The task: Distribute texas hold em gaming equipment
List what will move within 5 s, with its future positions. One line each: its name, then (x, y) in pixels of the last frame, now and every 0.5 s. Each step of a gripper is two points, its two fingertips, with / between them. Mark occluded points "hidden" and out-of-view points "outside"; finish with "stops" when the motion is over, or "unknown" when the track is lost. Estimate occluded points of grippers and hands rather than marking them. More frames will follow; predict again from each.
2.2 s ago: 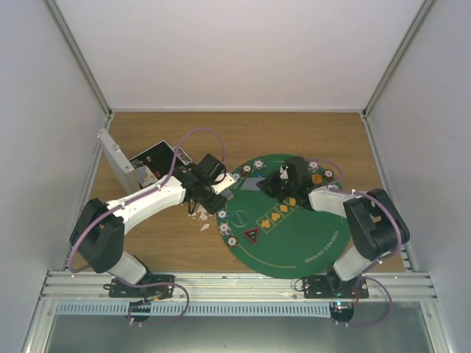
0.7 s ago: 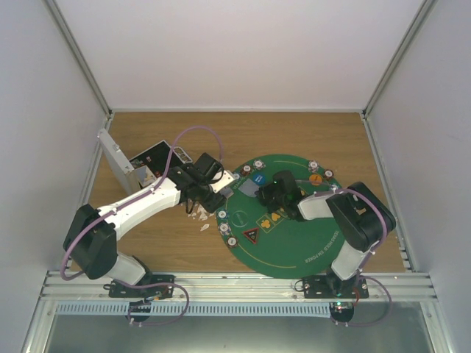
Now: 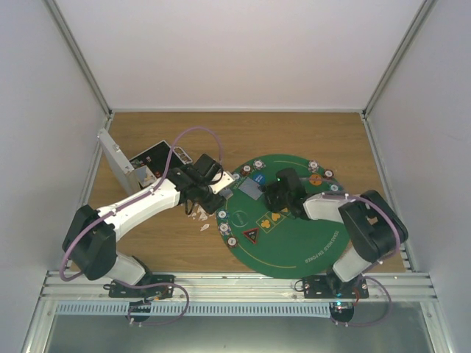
deck of blue-backed cards: (223, 194) (230, 202) (238, 213) (240, 216) stops
blue-backed playing card: (223, 194) (230, 202) (238, 212) (240, 216) (241, 216) (241, 216) (242, 216) (244, 215) (252, 211) (278, 195) (293, 202)
robot's left gripper: (212, 194)/(222, 205) (221, 202)/(230, 215) (229, 211)/(237, 225) stops
robot's right gripper: (260, 187)/(264, 198) (282, 175)/(294, 196) (259, 200)/(275, 207) (246, 208)/(259, 214) (240, 212)/(250, 215) (242, 215)/(250, 217) (245, 213)/(253, 215) (248, 211)/(252, 212) (253, 208)/(253, 208) (286, 191)/(286, 191) (302, 199)/(302, 199)

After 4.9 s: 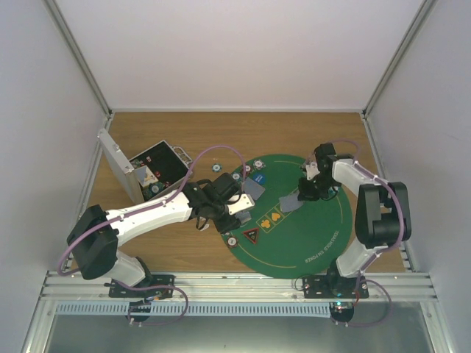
blue-backed playing card: (291, 202) (305, 198) (316, 196) (317, 194) (314, 192) stops
robot's right gripper: (299, 199)/(299, 199) (314, 195)/(314, 195) (324, 193)/(324, 193) (326, 191)/(326, 191) (322, 190)/(323, 190) (320, 189)/(328, 189) (291, 167)/(311, 168) (246, 203)/(261, 205) (239, 211)/(254, 213) (240, 215)/(254, 216) (244, 214)/(254, 215)

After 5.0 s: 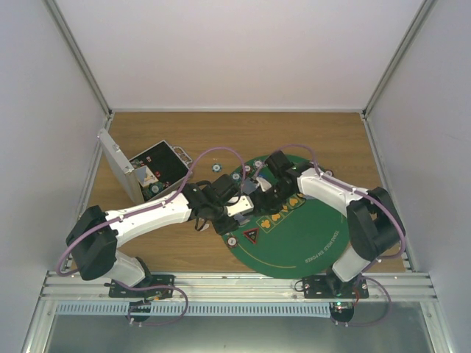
blue-backed playing card: (241, 216) (243, 215) (252, 207) (271, 201) (271, 208) (265, 219) (262, 219) stops
robot's right gripper: (244, 214)/(254, 215) (246, 213)/(250, 214) (250, 209)/(250, 209) (281, 193)/(281, 193) (276, 204)/(276, 204) (271, 215)/(271, 215) (268, 214)/(268, 214) (265, 213)/(268, 212) (267, 210)/(279, 208) (252, 200)/(264, 199) (246, 206)/(257, 208)

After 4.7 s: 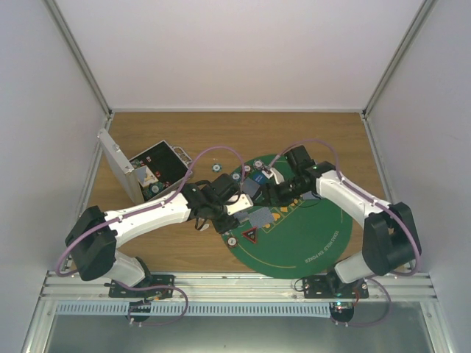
blue-backed playing card: (240, 216) (240, 216) (240, 216) (241, 216) (241, 215) (244, 214) (256, 202) (263, 189) (257, 186) (252, 187) (252, 189)
robot's right gripper: (250, 204)/(261, 205) (243, 210)/(254, 212) (241, 213)/(251, 214) (243, 211)/(253, 213) (245, 211)/(252, 212) (249, 210)/(249, 210) (262, 199)/(262, 199) (273, 188)/(273, 188) (260, 185)/(260, 185) (258, 190)/(258, 190) (257, 190)/(261, 193)

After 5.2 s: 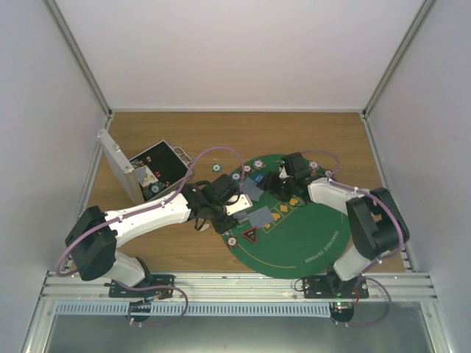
blue-backed playing card: (239, 216) (239, 216) (239, 216) (239, 216) (239, 216) (239, 216) (241, 215) (243, 214) (246, 211) (268, 197) (299, 197)
robot's right gripper: (258, 185)/(269, 192) (254, 185)/(270, 188) (245, 204)/(257, 208) (238, 212)/(249, 214) (241, 214)/(252, 216) (243, 213)/(254, 214) (246, 212)/(255, 213) (247, 209)/(249, 209) (249, 208)/(249, 208) (279, 190)/(279, 190) (308, 195)/(308, 195)

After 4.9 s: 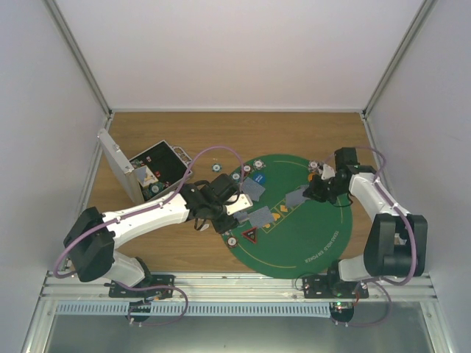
blue-backed playing card: (297, 196) (305, 199) (308, 198) (310, 197) stops
robot's right gripper: (304, 195)/(304, 195) (316, 198)/(316, 198) (319, 197)/(319, 197) (322, 196)/(322, 196) (323, 194)/(329, 196) (305, 176)/(320, 183) (249, 202)/(262, 206) (235, 214)/(247, 216) (237, 216)/(249, 216) (240, 214)/(252, 215) (244, 212)/(251, 213)

